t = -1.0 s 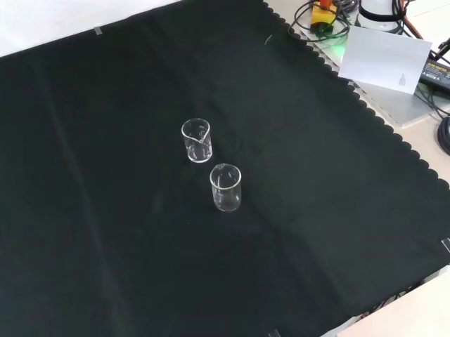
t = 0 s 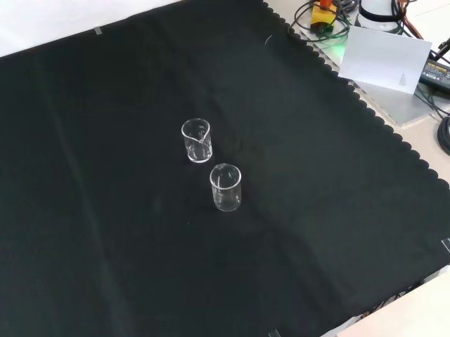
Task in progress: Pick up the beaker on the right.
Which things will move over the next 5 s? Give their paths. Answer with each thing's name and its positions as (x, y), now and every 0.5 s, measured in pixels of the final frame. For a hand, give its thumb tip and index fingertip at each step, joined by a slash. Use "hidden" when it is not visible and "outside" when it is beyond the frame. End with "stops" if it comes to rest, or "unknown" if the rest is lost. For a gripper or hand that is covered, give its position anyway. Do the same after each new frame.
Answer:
white robot hand: outside outside (198, 9)/(153, 1) (194, 38)/(147, 30) (199, 55)/(149, 50) (201, 75)/(151, 76) (206, 87)/(154, 91) (208, 99)/(157, 104) (211, 110)/(161, 118) (214, 119)/(166, 128) (218, 125)/(174, 136)

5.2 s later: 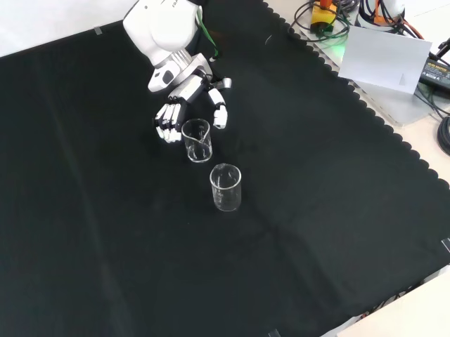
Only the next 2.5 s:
white robot hand: (219, 127)/(176, 140) (219, 132)/(175, 143) (219, 136)/(175, 146) (219, 140)/(175, 150) (217, 143)/(176, 152) (215, 145)/(178, 152)

